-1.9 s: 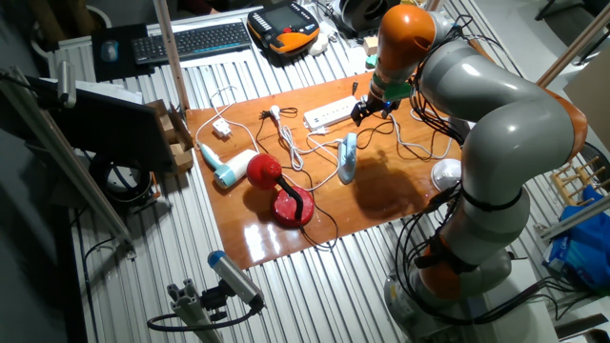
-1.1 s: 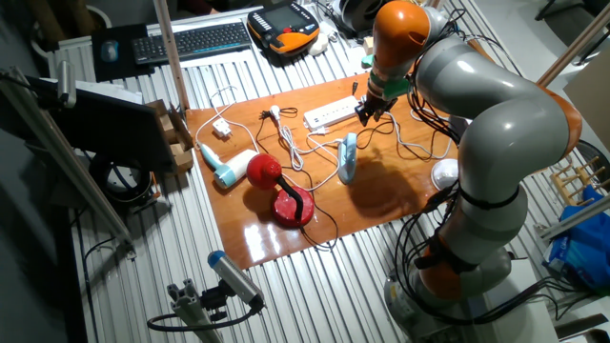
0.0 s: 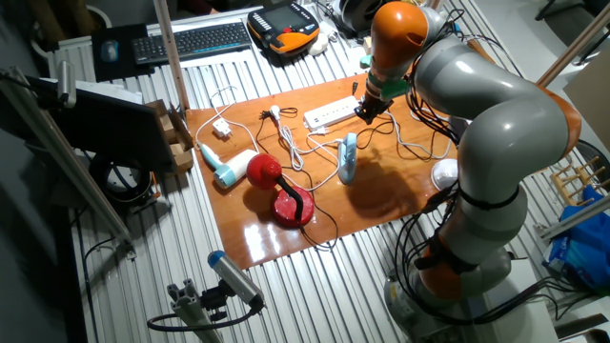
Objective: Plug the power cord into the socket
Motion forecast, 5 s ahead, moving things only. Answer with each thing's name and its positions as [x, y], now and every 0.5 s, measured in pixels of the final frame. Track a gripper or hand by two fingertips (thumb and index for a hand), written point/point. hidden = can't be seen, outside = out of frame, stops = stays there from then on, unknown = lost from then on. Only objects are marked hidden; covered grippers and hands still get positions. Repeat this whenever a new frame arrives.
white power plug with cord: [275, 111] [275, 111] [275, 111] [277, 115] [285, 131] [281, 131] [285, 129] [298, 124] [311, 118] [300, 123] [289, 127]
black power plug with cord: [265, 114] [265, 114] [265, 114] [267, 119] [274, 137] stops
human hand: outside [238, 7]/[230, 9] [274, 99]/[268, 111] [283, 113]/[275, 124] [291, 129]/[281, 139] [287, 130]/[278, 139] [290, 127]/[281, 135] [302, 119]/[295, 128] [314, 111]/[310, 120] [303, 117]/[299, 126] [293, 123]/[288, 131]
gripper: [367, 123]/[367, 123] [368, 122]/[368, 122] [368, 121]/[368, 121] [374, 115]/[374, 115] [377, 110]/[377, 110] [378, 103]/[378, 103] [378, 102]/[378, 102] [379, 103]/[379, 103] [380, 101]/[380, 101] stops

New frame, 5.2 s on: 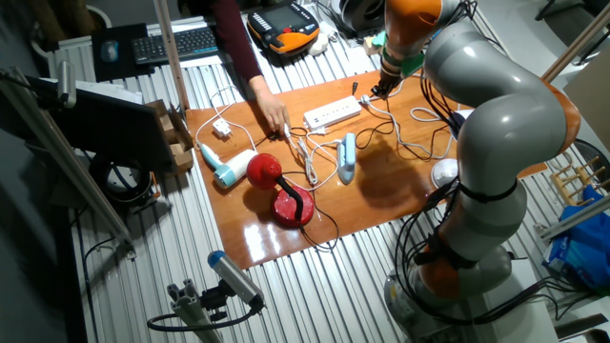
white power plug with cord: [285, 129] [284, 129] [283, 129] [286, 128] [270, 122] [268, 128] [267, 123] [265, 122] stops
black power plug with cord: [274, 135] [273, 135] [273, 135] [273, 135] [261, 131] [260, 132] [259, 132] [259, 132] [257, 132] stops
human hand: [289, 125]/[283, 133] [289, 126]/[282, 136] [287, 127]/[280, 134] [291, 123]/[285, 132] [275, 118]/[268, 129] [270, 124]/[265, 132] [267, 121]/[262, 127] [264, 120]/[260, 127] [264, 119]/[259, 127] [263, 117]/[258, 125] [266, 114]/[261, 122]

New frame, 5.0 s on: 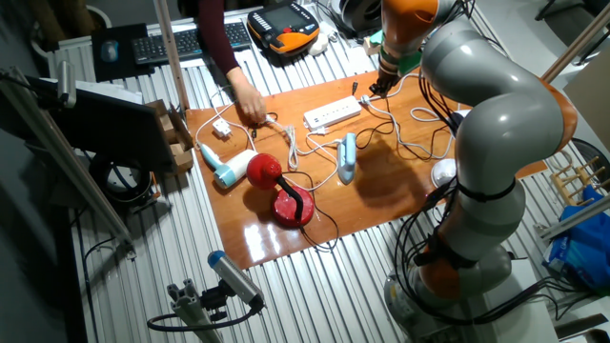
human hand: [266, 114]/[261, 122] [265, 115]/[260, 124] [260, 119]/[255, 127] [251, 70]/[247, 79] [243, 27]/[240, 36] [246, 4]/[239, 10] [247, 7]/[241, 14] [254, 1]/[242, 7] outside outside outside
gripper: [381, 97]/[381, 97] [381, 97]/[381, 97] [380, 97]/[380, 97] [380, 97]/[380, 97] [379, 96]/[379, 96] [372, 97]/[372, 97] [357, 98]/[357, 98] [345, 103]/[345, 103] [338, 109]/[338, 109] [335, 112]/[335, 112] [332, 119]/[332, 119]

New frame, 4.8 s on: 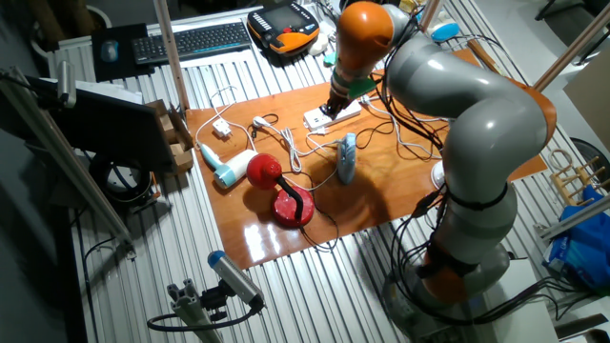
gripper: [333, 117]/[333, 117] [331, 121]/[331, 121] [330, 122]/[330, 122] [330, 123]/[330, 123] [329, 126]/[329, 126] [329, 126]/[329, 126] [329, 126]/[329, 126] [320, 126]/[320, 126] [303, 129]/[303, 129] [286, 131]/[286, 131] [285, 131]/[285, 131]

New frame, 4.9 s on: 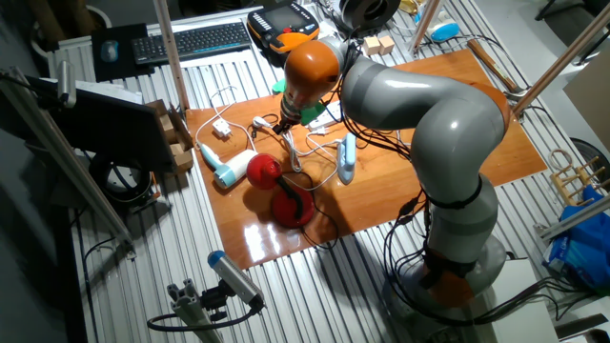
gripper: [285, 131]/[285, 131] [285, 131]/[285, 131] [285, 131]/[285, 131] [278, 129]/[278, 129] [270, 128]/[270, 128] [262, 127]/[262, 127] [262, 126]/[262, 126] [262, 126]/[262, 126] [261, 126]/[261, 126] [260, 122]/[260, 122] [263, 118]/[263, 118]

